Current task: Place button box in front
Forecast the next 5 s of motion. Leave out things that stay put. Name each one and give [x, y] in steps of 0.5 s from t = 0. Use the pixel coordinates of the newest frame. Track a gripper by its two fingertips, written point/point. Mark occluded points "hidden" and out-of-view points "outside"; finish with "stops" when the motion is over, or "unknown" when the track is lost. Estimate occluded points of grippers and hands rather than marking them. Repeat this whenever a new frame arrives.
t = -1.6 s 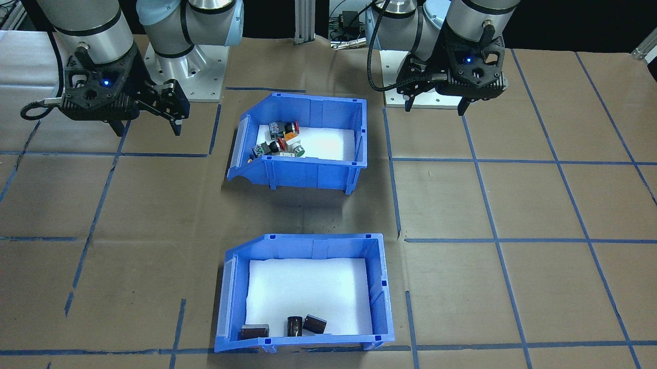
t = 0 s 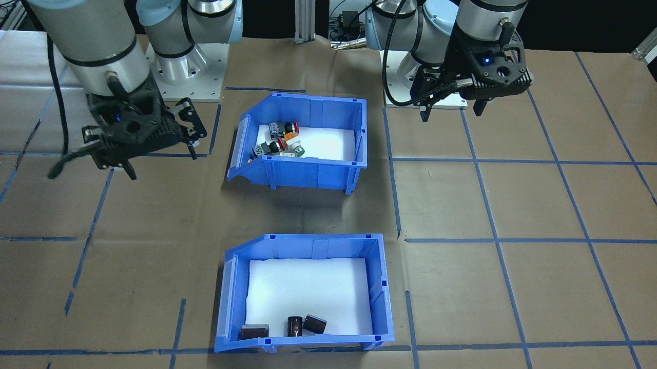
blue bin with push buttons: [301, 142] [301, 142] [301, 142] [301, 142] [301, 142] [301, 142] [301, 142] [302, 144] [303, 146] [304, 147] [304, 194]
blue bin with black capacitors: [305, 292] [305, 292] [305, 292] [305, 292] [305, 292] [305, 292] [285, 295] [228, 290] [158, 282] [89, 274] [81, 243]
left gripper: [133, 179]/[195, 159] [209, 209]/[249, 191] [285, 239]/[302, 223] [328, 256]/[332, 243] [329, 258]/[332, 247] [330, 259]/[332, 252] [315, 261]/[316, 255] [251, 252]/[253, 246] [172, 240]/[176, 234] [93, 227]/[98, 222] [79, 199]/[84, 195]
right gripper: [425, 122]/[478, 116] [407, 114]/[443, 106] [388, 105]/[408, 96] [370, 101]/[379, 91] [353, 103]/[360, 93] [336, 105]/[340, 95] [331, 105]/[333, 97] [328, 108]/[330, 101] [325, 112]/[327, 106] [323, 117]/[325, 111] [322, 158]/[324, 153]

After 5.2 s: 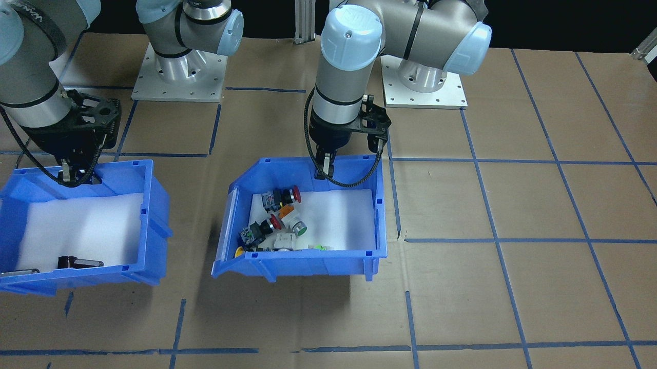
blue bin with push buttons: [304, 218] [304, 254] [302, 281] [295, 284] [289, 287] stops
blue bin with black capacitors: [79, 227] [84, 217] [90, 208] [99, 198] [107, 188] [122, 178] [144, 169] [167, 160] [198, 151] [224, 148] [245, 151]
left gripper: [74, 184]/[79, 180] [81, 175]/[86, 171] [89, 166]/[94, 162] [98, 156]/[104, 152] [108, 147]/[113, 143] [125, 138]/[130, 134] [151, 130]/[155, 127] [178, 123]/[182, 119] [212, 115]/[214, 111] [240, 113]/[241, 109] [262, 117]/[263, 113]
right gripper: [322, 179]/[323, 174] [322, 217]/[324, 212] [321, 246]/[323, 239] [317, 251]/[319, 245] [312, 257]/[314, 250] [318, 252]/[322, 244] [337, 235]/[344, 224] [357, 210]/[372, 199] [388, 159]/[429, 151] [407, 130]/[462, 126] [415, 124]/[470, 125]

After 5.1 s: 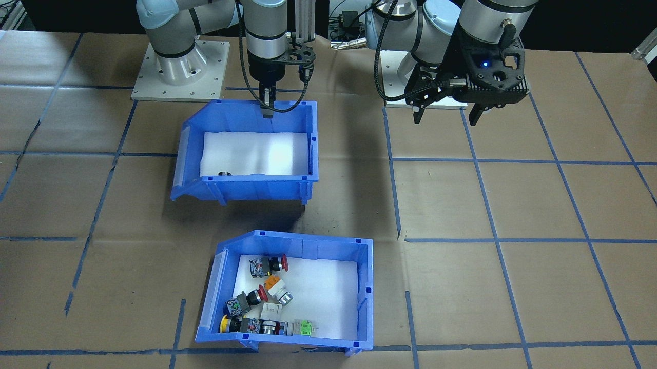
blue bin with black capacitors: [249, 152] [260, 156] [270, 160] [273, 163] stops
left gripper: [267, 118]/[268, 114] [279, 122]/[280, 118] [290, 127]/[291, 123] [291, 128]/[293, 123] [288, 129]/[290, 121] [263, 131]/[274, 121] [214, 135]/[242, 124] [164, 140]/[210, 126] [142, 138]/[195, 127] [136, 133]/[190, 127] [131, 127]/[186, 126]

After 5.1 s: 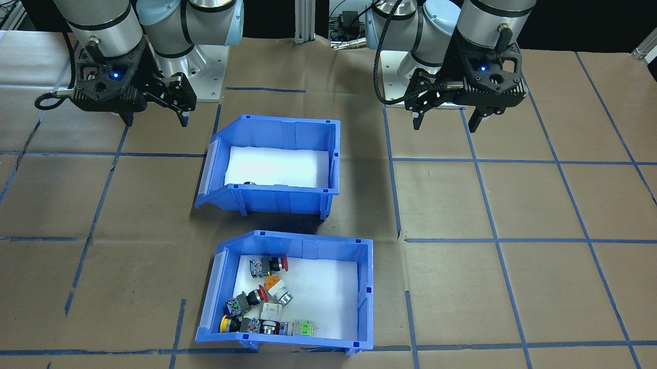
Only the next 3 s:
right gripper: [417, 129]/[471, 132] [416, 126]/[470, 129] [415, 124]/[469, 126] [415, 115]/[470, 118] [416, 106]/[470, 109] [415, 111]/[469, 114] [414, 115]/[468, 117]

